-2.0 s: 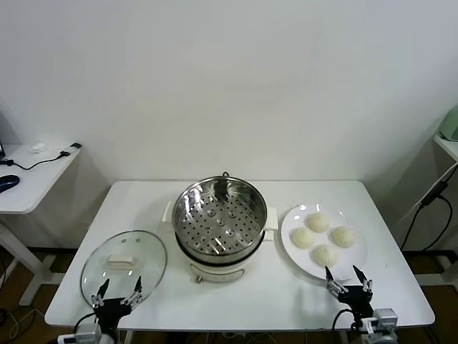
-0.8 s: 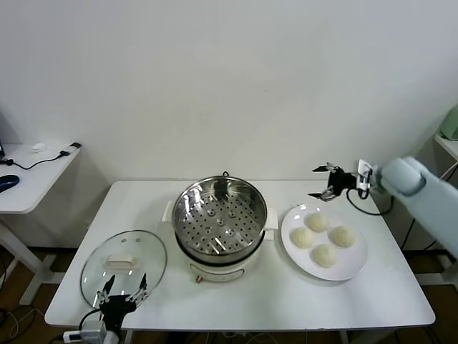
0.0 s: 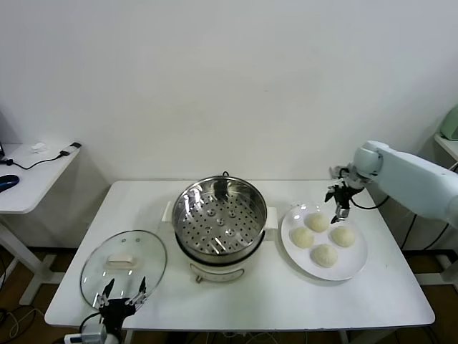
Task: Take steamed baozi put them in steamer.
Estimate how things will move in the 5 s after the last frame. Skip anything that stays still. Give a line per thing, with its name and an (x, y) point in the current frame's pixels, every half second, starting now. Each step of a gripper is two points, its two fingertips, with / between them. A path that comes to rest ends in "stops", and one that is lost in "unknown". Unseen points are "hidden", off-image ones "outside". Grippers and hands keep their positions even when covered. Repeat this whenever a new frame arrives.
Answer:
white baozi: (318, 221) (318, 221) (318, 220) (305, 189) (251, 182) (230, 194) (223, 201) stops
robot's left gripper: (113, 281)/(143, 278) (114, 282)/(144, 280) (114, 282)/(144, 280) (115, 280)/(146, 277) (117, 276)/(148, 274) (116, 276)/(147, 274) (115, 277)/(146, 274) (117, 277)/(148, 274) (118, 274)/(150, 271) (115, 276)/(146, 273) (115, 278)/(146, 276)
robot's right gripper: (326, 205)/(330, 226) (322, 212)/(324, 232) (319, 216)/(320, 229) (301, 177)/(306, 191) (235, 176)/(250, 188) (222, 194)/(238, 200) (215, 199)/(233, 204) (218, 181)/(243, 192) (293, 175)/(308, 197) (311, 211)/(316, 235) (308, 224)/(310, 246)

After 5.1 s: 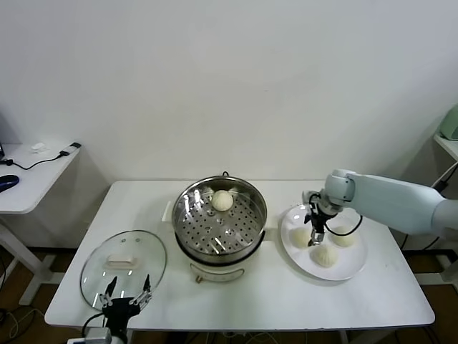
white baozi: (303, 237) (302, 236) (300, 211) (245, 187) (203, 205) (198, 219) stops
robot's left gripper: (115, 278)/(147, 276) (115, 278)/(147, 275) (119, 276)/(151, 274) (124, 269)/(156, 268) (126, 271)/(158, 270) (131, 270)/(163, 269) (132, 268)/(163, 267) (131, 266)/(162, 266) (129, 271)/(161, 270) stops
robot's right gripper: (308, 226)/(310, 248) (306, 230)/(307, 247) (300, 199)/(303, 216) (236, 174)/(237, 193) (207, 202)/(208, 221) (203, 210)/(202, 231) (219, 189)/(222, 214) (304, 197)/(310, 222) (327, 234)/(333, 259) (330, 243)/(334, 268) (326, 247)/(329, 266)

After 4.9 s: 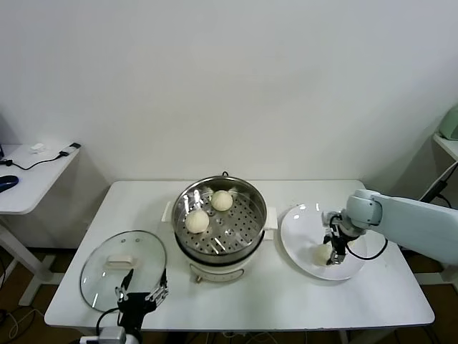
white baozi: (325, 255) (317, 232) (272, 190) (224, 216) (216, 238) (215, 243) stops
white baozi: (343, 236) (343, 236) (343, 236) (343, 236) (343, 236) (343, 236) (343, 236) (343, 236) (343, 236) (325, 223) (294, 202)
robot's right gripper: (327, 246)/(329, 266) (323, 225)/(327, 243) (259, 174)/(272, 191) (214, 216)/(235, 224) (206, 242)/(228, 246) (206, 224)/(234, 233) (283, 179)/(303, 200) (340, 205)/(351, 228) (344, 222)/(351, 245) (342, 228)/(347, 247) (332, 203)/(337, 220)

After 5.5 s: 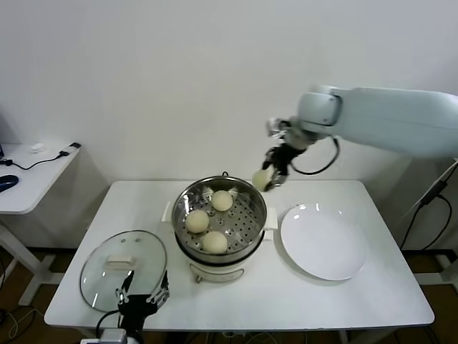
white baozi: (263, 180) (238, 212) (240, 219) stops
robot's left gripper: (132, 273)/(165, 272) (128, 273)/(161, 272) (129, 273)/(161, 272) (130, 273)/(162, 272) (125, 261)/(158, 261) (120, 248)/(152, 248) (113, 242)/(146, 243) (92, 239)/(127, 244) (96, 254)/(118, 266) (105, 255)/(117, 268) (107, 248)/(118, 262)
robot's right gripper: (265, 173)/(268, 192) (241, 204)/(243, 222) (242, 211)/(244, 230) (234, 195)/(236, 220) (241, 129)/(230, 152) (308, 133)/(286, 148) (342, 200)/(317, 205) (350, 233)/(324, 235) (352, 240)/(326, 241) stops

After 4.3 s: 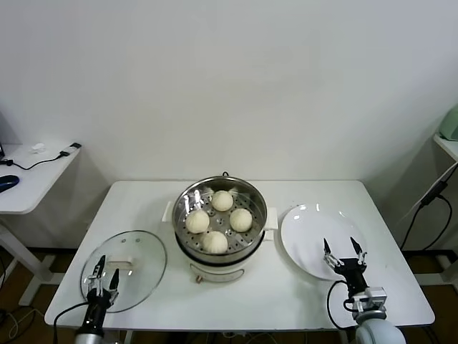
glass lid with white handle: (123, 271) (123, 271) (123, 271) (123, 271) (102, 257) (104, 219) (159, 208) (187, 211) (215, 215) (220, 216) (219, 216)
robot's left gripper: (103, 257)/(118, 270) (107, 250)/(118, 264) (111, 250)/(119, 261) (116, 254)/(117, 256) (99, 243)/(100, 244) (83, 202)/(84, 204) (139, 186)/(140, 188) (197, 187)/(198, 189) (217, 191)/(217, 193) (212, 194)/(212, 196) (211, 195)/(211, 199)
robot's right gripper: (353, 240)/(326, 241) (352, 241)/(325, 242) (349, 242)/(322, 242) (346, 242)/(320, 242) (350, 241)/(324, 242) (353, 242)/(325, 243) (352, 244)/(325, 245) (355, 247)/(327, 247) (361, 246)/(334, 245) (363, 246)/(335, 244) (358, 245)/(331, 243)

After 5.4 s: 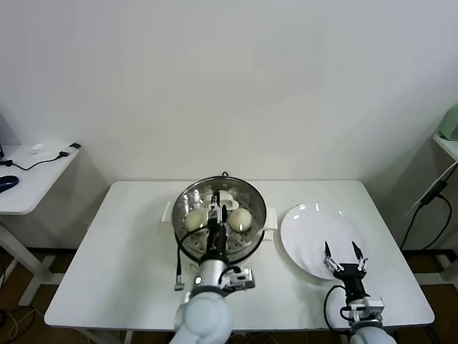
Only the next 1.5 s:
robot's left gripper: (216, 192)/(221, 206) (176, 183)/(204, 199) (113, 212)/(146, 215) (107, 242)/(137, 242)

